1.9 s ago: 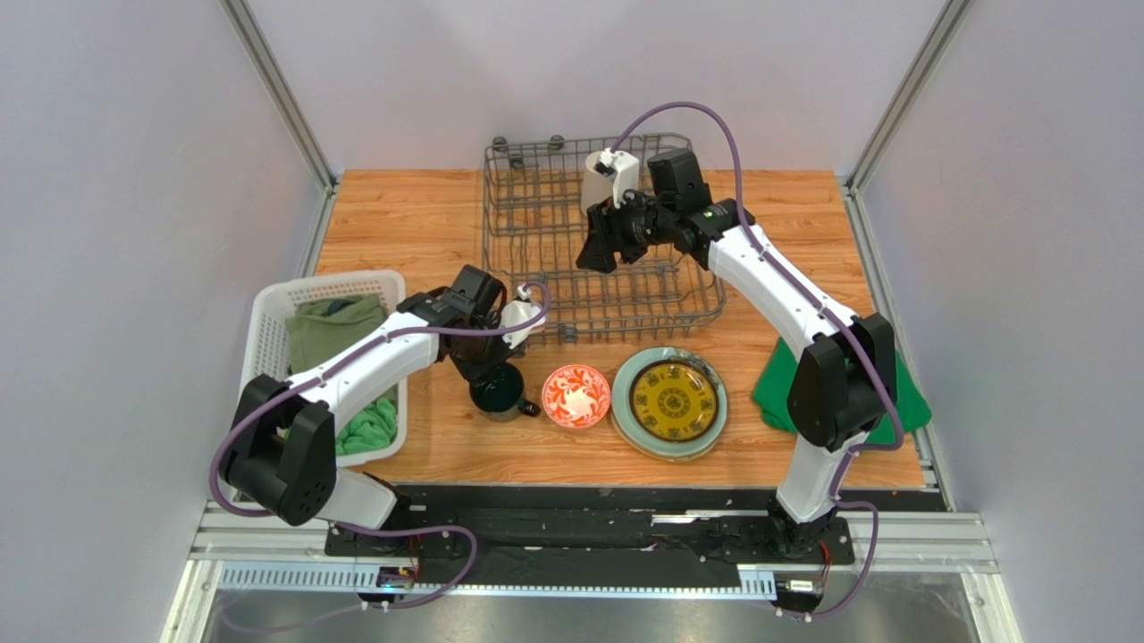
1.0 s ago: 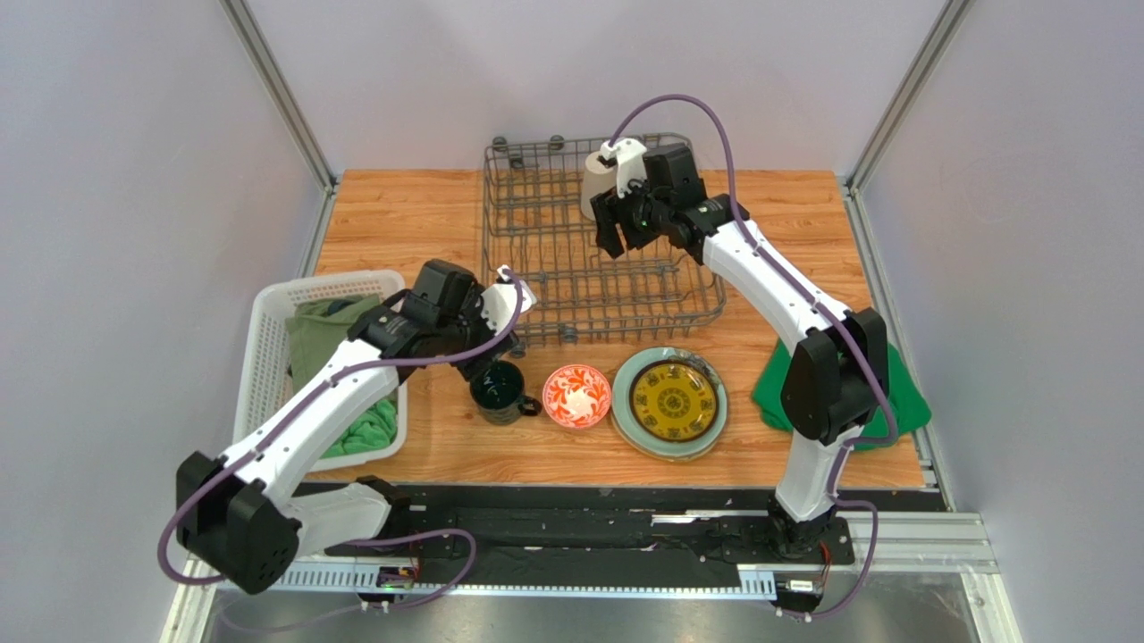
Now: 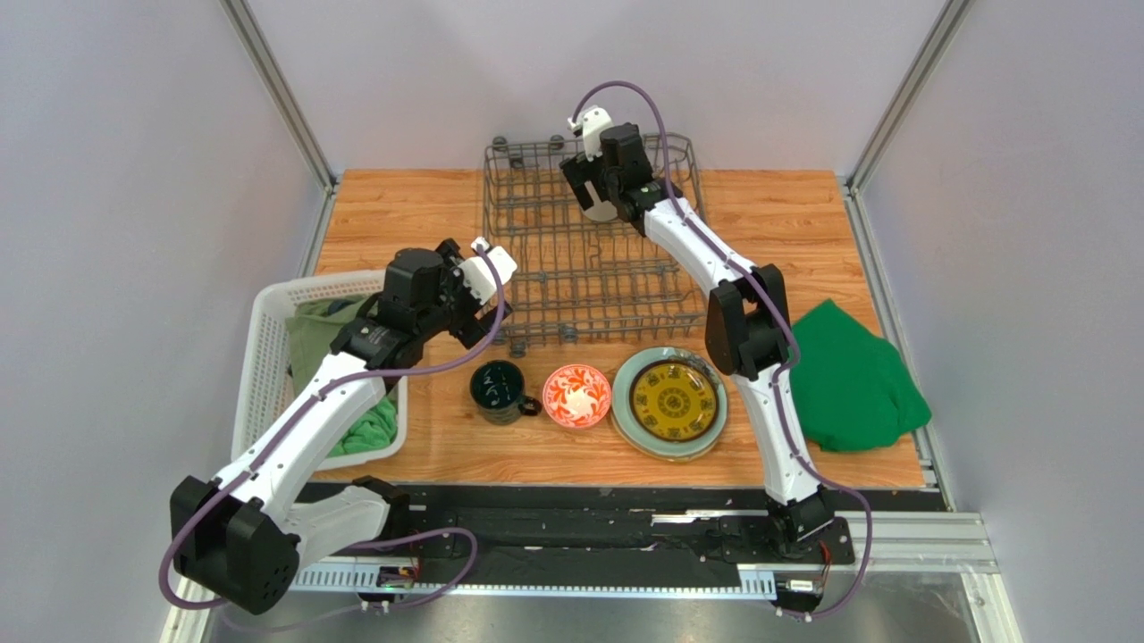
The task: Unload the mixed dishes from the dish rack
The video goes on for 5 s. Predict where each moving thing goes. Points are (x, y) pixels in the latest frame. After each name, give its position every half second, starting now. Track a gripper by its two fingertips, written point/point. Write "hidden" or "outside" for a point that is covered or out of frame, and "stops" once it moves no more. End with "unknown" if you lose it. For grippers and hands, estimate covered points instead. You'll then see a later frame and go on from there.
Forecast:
beige cup: (601, 186) (601, 186) (601, 186) (600, 184) (594, 172) (596, 189) (581, 222) (566, 220) (549, 245) (547, 255) (547, 257)
robot's left gripper: (456, 275)/(490, 314) (460, 272)/(492, 310) (461, 270)/(494, 308) (461, 269)/(494, 307) (461, 265)/(494, 303) (453, 232)/(492, 270) (477, 229)/(514, 271) (512, 247)/(541, 294) (512, 242)/(540, 283) (521, 254)/(534, 274) (522, 256)/(530, 270)
robot's right gripper: (588, 187)/(627, 164) (586, 185)/(625, 162) (584, 185)/(619, 166) (587, 182)/(614, 168) (586, 159)/(616, 147) (612, 156)/(638, 156) (591, 196)/(602, 206) (576, 192)/(583, 204) (556, 219)/(563, 231) (551, 228)/(556, 243) (551, 230)/(557, 248)

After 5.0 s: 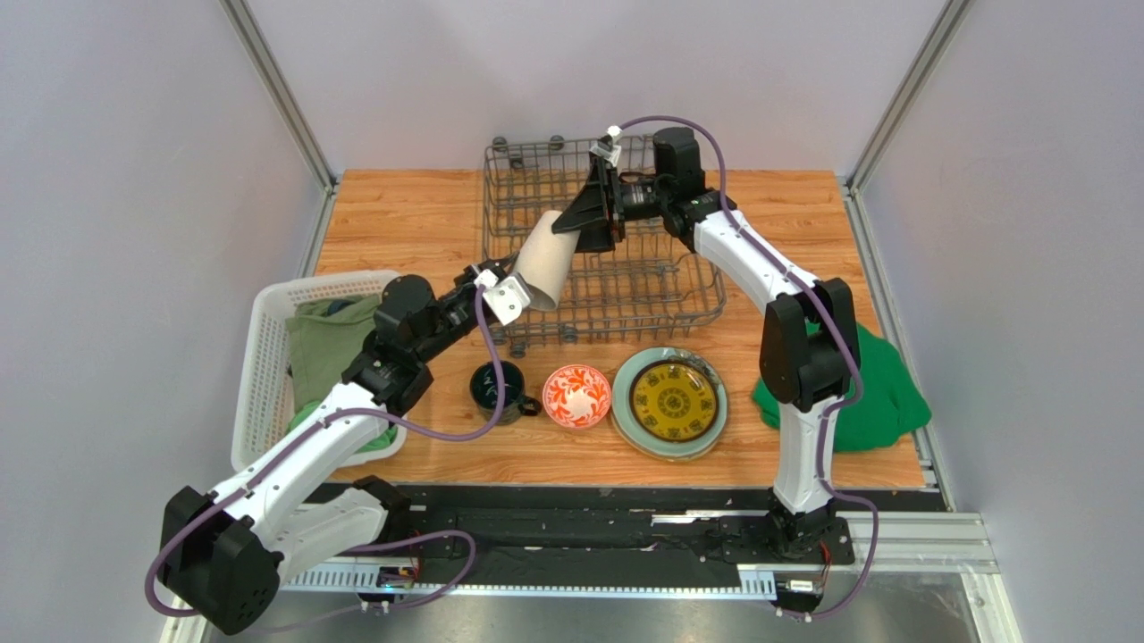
beige cup: (547, 257) (542, 262) (535, 274) (520, 293) (464, 300) (438, 334) (433, 351) (436, 357) (438, 381) (438, 390) (435, 394)
robot's left gripper: (521, 256)/(531, 270) (516, 258)/(524, 270) (507, 268)/(508, 268) (490, 282)/(490, 282) (436, 283)/(436, 283) (425, 323)/(425, 323) (424, 334)/(424, 334) (429, 336)/(429, 336) (433, 362)/(433, 362) (433, 370)/(433, 370) (430, 373)/(430, 374)

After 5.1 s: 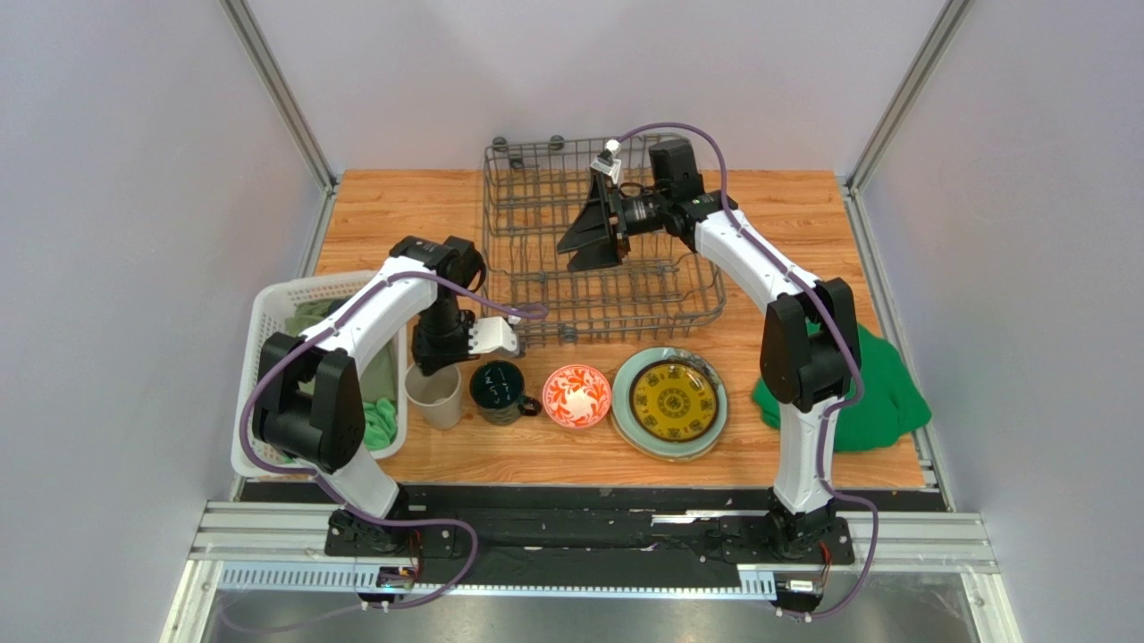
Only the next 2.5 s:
robot's left gripper: (429, 373)/(429, 375) (428, 368)/(428, 376) (429, 351)/(428, 384) (427, 298)/(432, 349) (393, 231)/(433, 277) (360, 182)/(418, 204)
robot's right gripper: (557, 249)/(567, 267) (557, 249)/(568, 267) (558, 250)/(568, 267) (566, 246)/(579, 262) (645, 188)/(685, 183) (743, 163)/(807, 158)

